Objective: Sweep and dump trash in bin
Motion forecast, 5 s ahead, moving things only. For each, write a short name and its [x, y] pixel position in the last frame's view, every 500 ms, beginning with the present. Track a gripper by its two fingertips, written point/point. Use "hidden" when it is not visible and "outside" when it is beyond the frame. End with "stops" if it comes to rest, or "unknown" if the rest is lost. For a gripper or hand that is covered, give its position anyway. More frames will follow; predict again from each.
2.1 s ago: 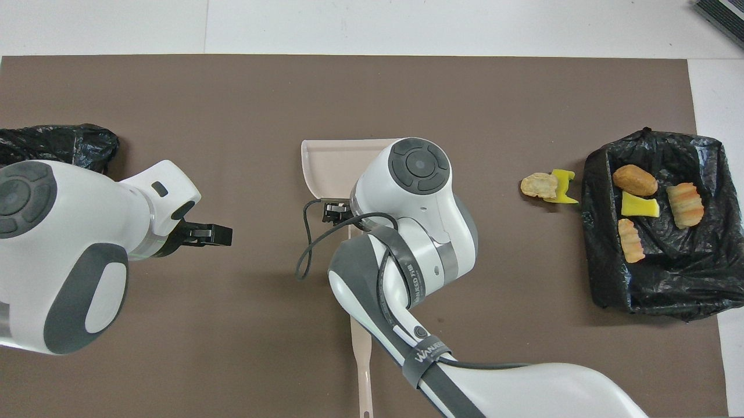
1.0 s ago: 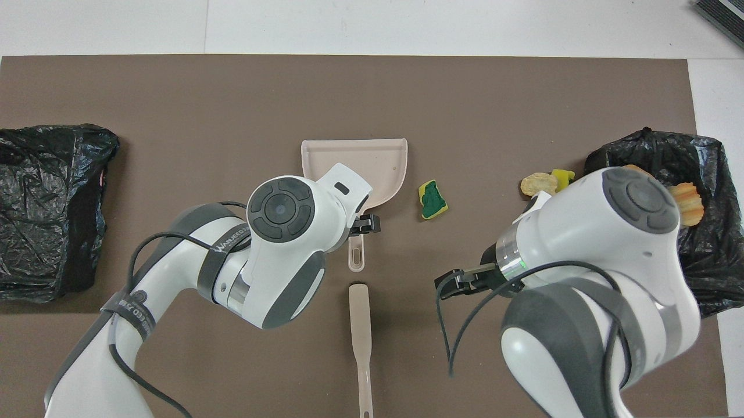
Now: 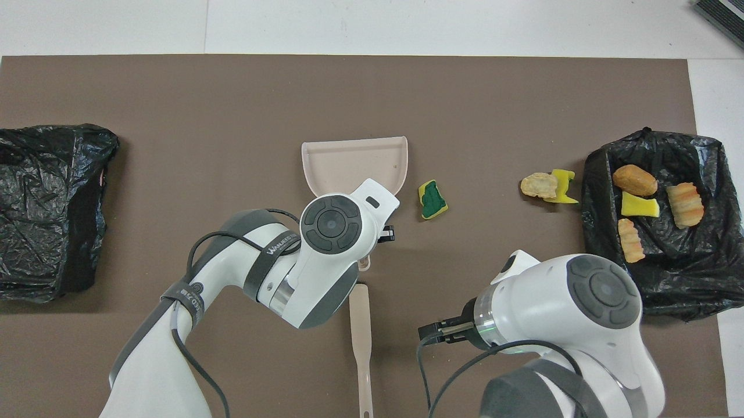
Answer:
beige dustpan: [357, 186] [341, 171] [289, 149] [264, 146] [264, 151] [262, 153] [267, 155] [279, 155] [284, 153] stops
beige hand brush: [362, 349] [362, 349] [362, 349] [362, 349] [362, 349] [367, 345] [399, 311] [475, 241] [537, 209] [558, 209] hidden
robot's left gripper: [370, 236]/[353, 238] [354, 222]/[339, 224] [288, 192]/[273, 193] [265, 196]/[251, 196] [263, 199]/[249, 199] [261, 200]/[247, 199] [262, 205]/[247, 203] [257, 206]/[244, 202] [259, 206]/[246, 200] [243, 195]/[231, 187] [230, 186]/[222, 174]
robot's right gripper: [476, 327]/[429, 336] [474, 325]/[428, 334] [420, 337]/[374, 342] [393, 374]/[347, 375] [382, 382]/[350, 381] [372, 381]/[359, 381] [398, 344]/[385, 343] [491, 262]/[478, 262] [547, 238]/[533, 238] [583, 240]/[569, 241] [592, 247]/[578, 248]

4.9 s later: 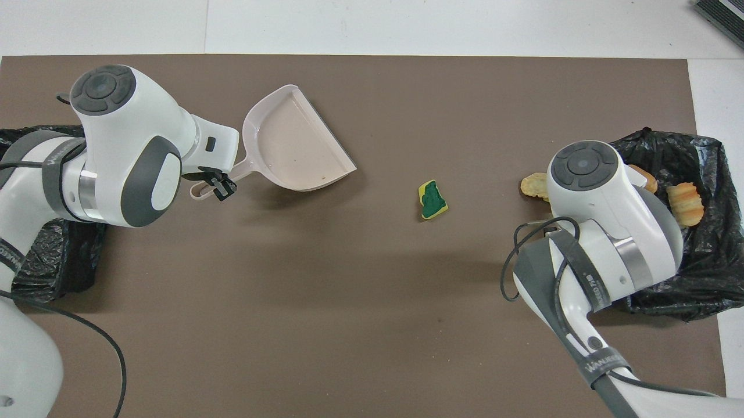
beige dustpan: [284, 146] [295, 154] [296, 155] [300, 160] [298, 170] [306, 188] [310, 201] [310, 204] [309, 205] [303, 207] [299, 204]
beige hand brush: hidden hidden hidden [450, 224] [498, 205] [533, 217] [525, 242] [487, 243] [446, 244] [399, 251] [362, 262]
green-topped sponge piece: [432, 200] [432, 200] [432, 200] [402, 202] [396, 202] [396, 202] [396, 202] [396, 202] [382, 203] [342, 204] [317, 201]
pale bread piece: [539, 185] [536, 185] [474, 196] [432, 202] [427, 203] [427, 203] [427, 203] [427, 203] [412, 205] [367, 213] [329, 224]
yellow sponge piece: hidden hidden hidden [459, 181] [459, 181] [459, 181] [459, 181] [452, 178] [417, 174] [373, 181] [356, 183]
robot's left gripper: [231, 185]/[223, 174] [237, 189]/[231, 176] [238, 189]/[232, 177] [241, 190]/[235, 177] [234, 194]/[229, 180] [242, 204]/[240, 190] [244, 215]/[242, 200] [244, 218]/[242, 204] [243, 219]/[241, 205] [238, 222]/[236, 208] [236, 219]/[235, 205]
robot's right gripper: [594, 246]/[580, 247] [580, 251]/[566, 252] [517, 261]/[505, 262] [460, 260]/[447, 261] [505, 235]/[491, 234] [545, 242]/[531, 241] [533, 269]/[520, 269] [495, 272]/[483, 273] [460, 270]/[448, 272] [410, 280]/[398, 282] [371, 296]/[359, 297]

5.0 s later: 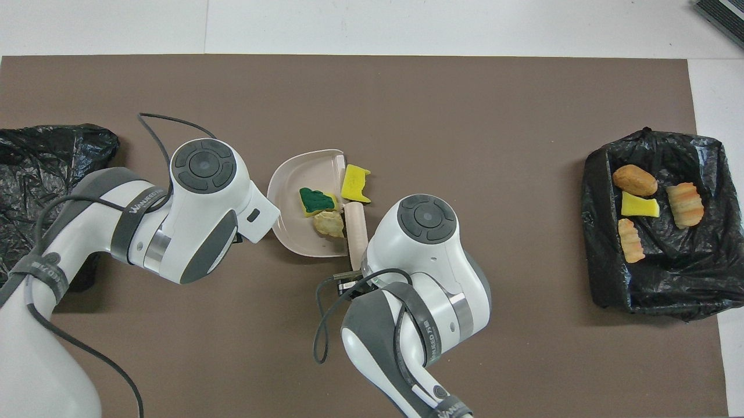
beige dustpan: [299, 204] [299, 203] [303, 207] [312, 217] [316, 219] [307, 214] [287, 191] [226, 171] [186, 167] [176, 168] [132, 173]
beige hand brush: [363, 262] [351, 254] [382, 239] [407, 232] [376, 244] [396, 237] [422, 248] [391, 301] [379, 340] [383, 358] [389, 358]
green-topped sponge piece: [317, 201] [318, 200] [323, 204] [330, 213] [316, 229] [302, 228] [281, 208] [216, 188] [177, 182] [168, 182] [126, 188]
pale bread piece: [329, 224] [322, 224] [327, 228] [334, 238] [335, 243] [326, 239] [305, 219] [241, 201] [203, 196] [193, 197] [151, 202]
yellow sponge piece: [356, 183] [360, 182] [364, 185] [372, 194] [341, 202] [324, 200] [304, 179] [244, 158] [208, 152] [198, 153] [156, 158]
robot's left gripper: [237, 219]/[235, 205] [240, 220]/[238, 206] [244, 224]/[241, 210] [252, 233]/[250, 220] [254, 238]/[252, 224] [242, 231]/[240, 217] [218, 211]/[216, 197] [142, 186]/[142, 170] [98, 178]/[99, 162] [91, 177]/[92, 162] [48, 184]/[50, 169]
robot's right gripper: [374, 295]/[362, 297] [360, 290]/[347, 291] [422, 255]/[409, 254] [424, 255]/[412, 256] [390, 270]/[378, 272] [405, 266]/[393, 269] [432, 275]/[420, 276] [404, 328]/[392, 329] [383, 379]/[371, 380] [392, 392]/[380, 393] [399, 378]/[359, 382]

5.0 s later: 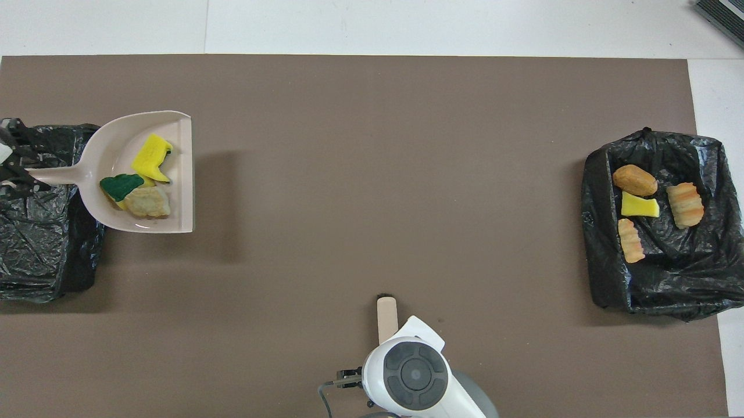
beige dustpan: [128, 173] [50, 184] [9, 193] [0, 178] hidden hidden hidden [5, 172] [58, 171] [135, 173] [232, 178]
green-topped sponge piece: [122, 188] [46, 200] hidden hidden hidden [17, 178] [21, 178] hidden [22, 178] hidden hidden
pale bread piece: [146, 202] [69, 213] [13, 224] hidden hidden [2, 230] [2, 230] hidden [2, 230] [2, 230] hidden
yellow sponge piece: [152, 158] [75, 168] [15, 179] hidden hidden hidden hidden hidden hidden hidden hidden
robot's left gripper: [42, 186]/[43, 170] outside outside outside outside outside outside outside outside [58, 220]/[47, 204] [177, 238]/[164, 226]
robot's right gripper: [400, 374]/[357, 378] [434, 302]/[385, 308] [512, 237]/[460, 244] [581, 212]/[527, 217] [648, 214]/[586, 217] [712, 226]/[645, 223] [707, 228]/[641, 226] [717, 223]/[651, 219] [728, 200]/[662, 197] [701, 187]/[640, 183] [695, 188]/[634, 185]

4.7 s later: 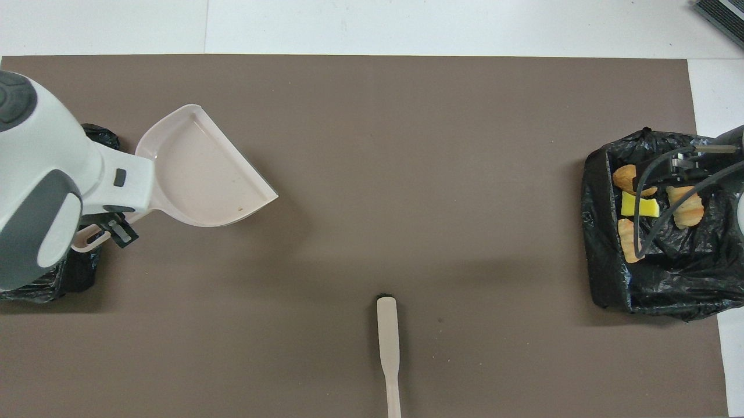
beige dustpan: [189, 176] [268, 180] [343, 184] [365, 197] [379, 207] stops
robot's left gripper: [120, 229]/[108, 216] [227, 241]/[213, 232] [325, 249]/[311, 244] [371, 264]/[356, 262] [384, 265]/[369, 265] [396, 252]/[353, 256] [352, 211]/[305, 218] [278, 191]/[230, 188] [178, 199]/[130, 189] [102, 213]/[48, 204] [38, 229]/outside

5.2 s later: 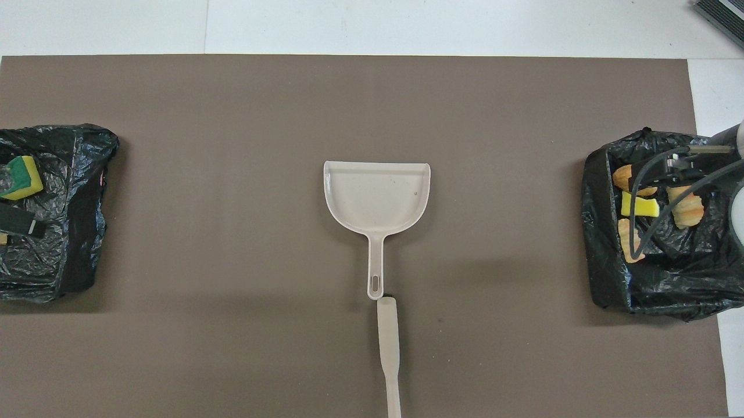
robot's left gripper: [36, 230]/outside [40, 231]/outside [40, 231]/outside [39, 228]/outside [12, 214]/outside [10, 214]/outside [9, 214]/outside [54, 220]/outside [79, 223]/[15, 199] [78, 215]/[13, 200] [76, 213]/[10, 201]

